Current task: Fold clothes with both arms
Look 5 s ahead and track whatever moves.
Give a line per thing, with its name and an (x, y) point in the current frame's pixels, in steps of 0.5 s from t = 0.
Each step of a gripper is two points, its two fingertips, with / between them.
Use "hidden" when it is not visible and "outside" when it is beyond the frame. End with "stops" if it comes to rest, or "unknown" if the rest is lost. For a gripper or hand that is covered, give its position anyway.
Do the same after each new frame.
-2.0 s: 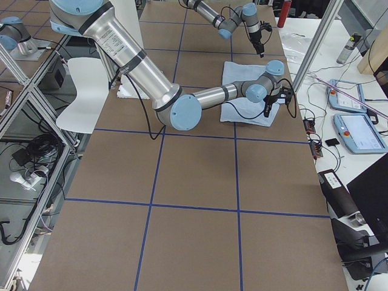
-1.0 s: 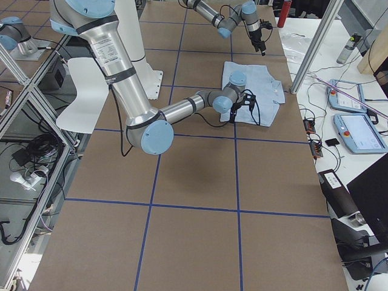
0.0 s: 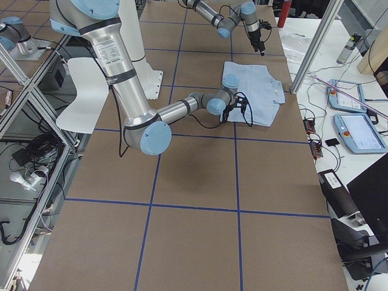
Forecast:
light blue shirt: (250, 94) (247, 97) (243, 100) (233, 104) (208, 110) (186, 115) stops
robot's left gripper: (256, 52)/(262, 56) (256, 52)/(262, 56) (256, 50)/(262, 54) (254, 49)/(260, 52) (253, 48)/(259, 51) (244, 52)/(248, 55) (217, 67)/(223, 70) (204, 78)/(210, 82) (205, 80)/(210, 84) stops
robot's right gripper: (225, 118)/(224, 121) (224, 118)/(224, 118) (209, 120)/(209, 120) (178, 116)/(178, 116) (142, 99)/(142, 100) (157, 84)/(155, 97) (187, 80)/(184, 95) (193, 80)/(191, 95) stops

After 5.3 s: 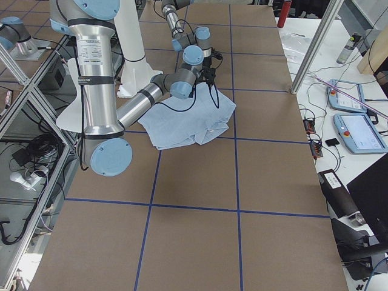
light blue shirt: (186, 115) (199, 108) (212, 101) (225, 94) stops
robot's left gripper: (207, 83)/(208, 84) (213, 80)/(213, 80) (237, 69)/(237, 69) (259, 69)/(259, 69) (265, 68)/(265, 68) (261, 62)/(265, 64) (243, 55)/(247, 58) (212, 56)/(217, 57) (189, 69)/(195, 72) (187, 74)/(192, 78) (187, 73)/(192, 77)
robot's right gripper: (194, 80)/(191, 95) (195, 80)/(193, 95) (198, 80)/(195, 95) (201, 80)/(198, 96) (203, 80)/(200, 95) (207, 78)/(204, 93) (209, 79)/(206, 94) (206, 83)/(203, 97) (203, 82)/(200, 96) stops

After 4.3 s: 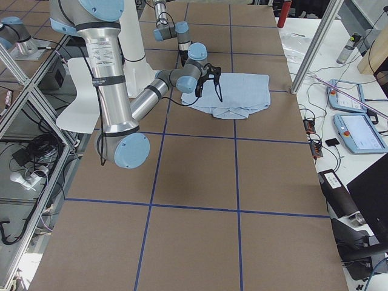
robot's right gripper: (203, 82)/(200, 96) (203, 80)/(200, 95) (203, 80)/(200, 95) (203, 81)/(200, 95) (202, 81)/(199, 95) (202, 81)/(199, 95) (202, 81)/(199, 95) (196, 83)/(192, 96) (190, 85)/(184, 95) (191, 90)/(183, 99) (188, 94)/(181, 103)

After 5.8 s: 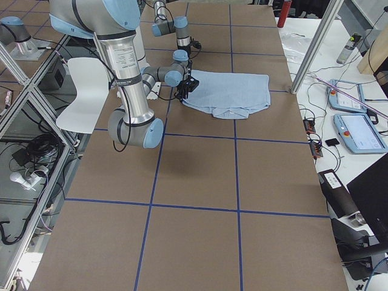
light blue shirt: (228, 94) (228, 94) (223, 93) (214, 91) (202, 89) (203, 89) (204, 90) (208, 89) (211, 89) (213, 89) (214, 90)
robot's left gripper: (188, 74)/(188, 74) (189, 74)/(189, 74) (185, 70)/(185, 70) (173, 62)/(173, 62) (162, 52)/(162, 53) (168, 51)/(168, 51) (187, 52)/(187, 52) (204, 55)/(204, 55) (220, 56)/(220, 56) (228, 63)/(228, 63) (229, 65)/(229, 66)
robot's right gripper: (184, 98)/(181, 102) (185, 97)/(184, 98) (181, 90)/(181, 90) (171, 80)/(171, 80) (163, 73)/(162, 73) (171, 74)/(171, 74) (190, 75)/(189, 75) (209, 78)/(209, 78) (228, 81)/(228, 81) (238, 92)/(238, 92) (239, 91)/(239, 91)

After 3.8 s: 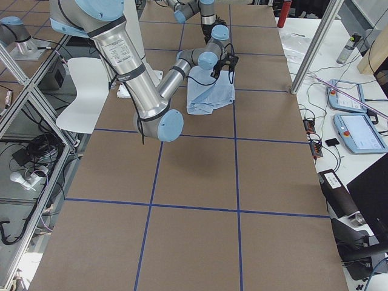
robot's left gripper: (215, 55)/(215, 55) (226, 61)/(226, 61) (229, 65)/(229, 65) (229, 66)/(229, 66) (228, 65)/(231, 67) (231, 57)/(237, 61) (235, 37)/(239, 42) (238, 12)/(238, 18) outside outside outside
robot's right gripper: (221, 79)/(221, 79) (235, 88)/(235, 88) (239, 92)/(239, 92) (238, 90)/(238, 90) (239, 86)/(237, 90) (243, 78)/(239, 89) (252, 92)/(250, 105) (257, 121)/(260, 135) (244, 160)/(251, 178) (227, 173)/(233, 192) (220, 173)/(223, 193)

